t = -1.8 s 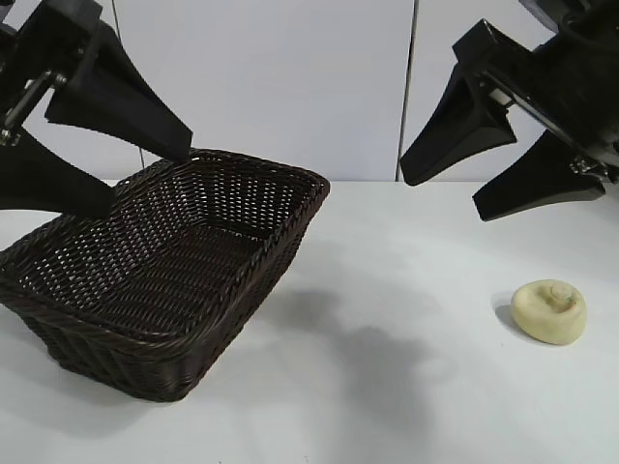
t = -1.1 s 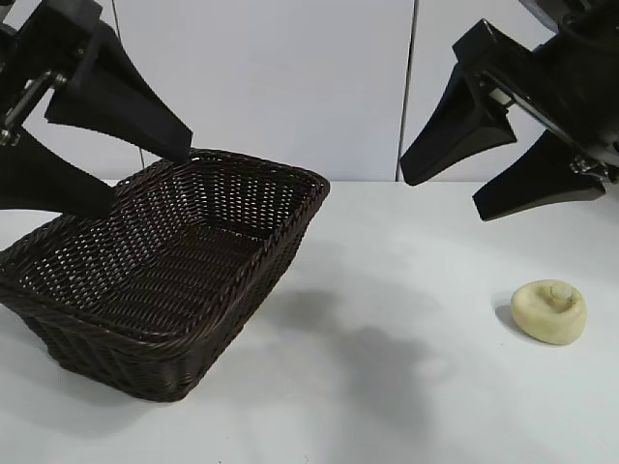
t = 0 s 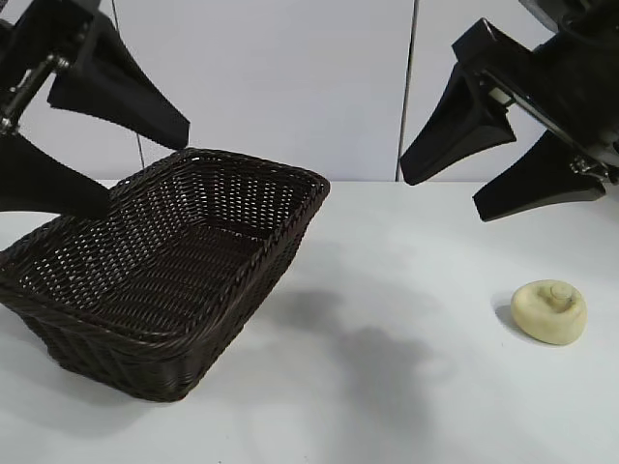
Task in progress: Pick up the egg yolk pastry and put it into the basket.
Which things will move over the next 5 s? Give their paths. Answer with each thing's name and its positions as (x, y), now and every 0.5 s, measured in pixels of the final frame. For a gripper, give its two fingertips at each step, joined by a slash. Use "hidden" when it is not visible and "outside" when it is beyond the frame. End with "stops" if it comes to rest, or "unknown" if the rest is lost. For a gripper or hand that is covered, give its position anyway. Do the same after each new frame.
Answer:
dark brown wicker basket: (161, 271) (161, 271) (161, 271) (161, 271) (161, 271) (161, 271) (174, 274) (186, 274) (202, 242) (216, 230) (240, 248)
left gripper: (186, 136)/(106, 206) (103, 205)/(4, 245) (67, 214)/(0, 266) (81, 205)/(0, 270) (83, 268)/(0, 338) (109, 314)/(20, 390) (93, 319)/(50, 370) (81, 317)/(70, 351) (79, 256)/(67, 286) (78, 234)/(54, 260) (106, 239)/(78, 259)

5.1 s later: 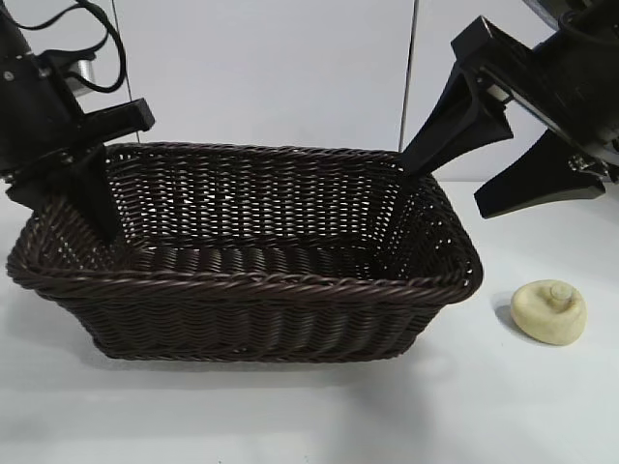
dark brown wicker basket: (245, 251) (255, 269) (259, 278) (263, 287) (264, 291) stops
left gripper: (112, 240)/(83, 259) (127, 257)/(99, 273) (133, 263)/(105, 277) (140, 269)/(110, 282) (119, 248)/(87, 263) (82, 210)/(46, 231) (46, 172)/(6, 198) outside outside outside outside

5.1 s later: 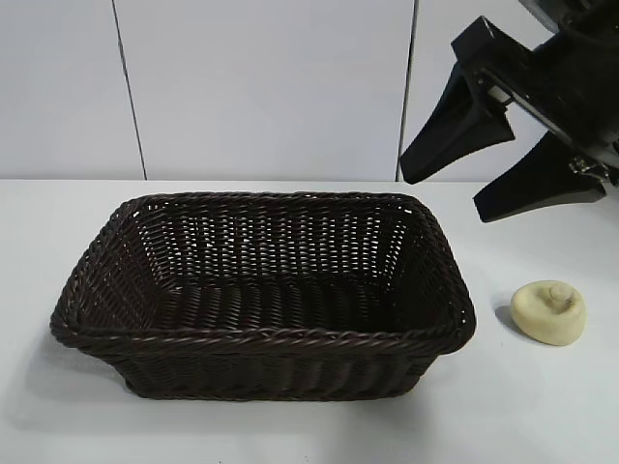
pale yellow egg yolk pastry: (548, 312) (548, 312) (548, 312) (548, 312) (548, 312) (548, 312) (548, 312) (550, 305) (566, 248) (567, 188) (405, 181)
right gripper: (405, 173)/(478, 211) (405, 173)/(478, 211) (403, 172)/(478, 215) (439, 131)/(521, 166) (563, 143)/(617, 179) (555, 195)/(617, 227) (527, 272)/(602, 298) (541, 284)/(580, 293) (565, 231)/(590, 235) (566, 170)/(588, 174) (407, 162)/(427, 167)

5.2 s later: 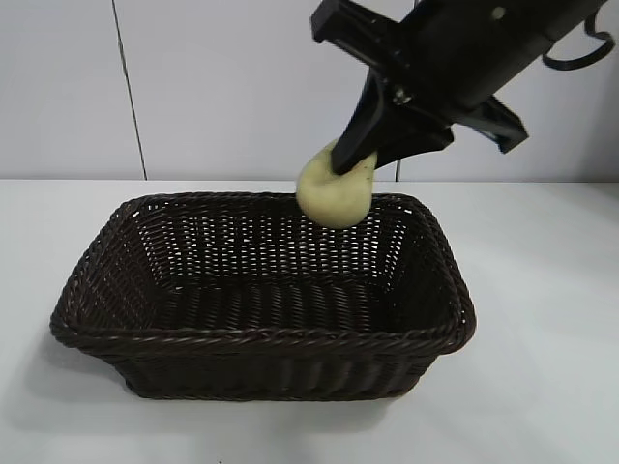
pale yellow egg yolk pastry: (335, 186) (298, 255) (308, 313) (314, 311) stops
right gripper: (338, 167)/(357, 171) (299, 238)/(319, 239) (278, 241)/(329, 260) (244, 212)/(325, 235) (317, 181)/(399, 196) (448, 159)/(530, 161) (577, 158)/(608, 158) outside outside outside outside

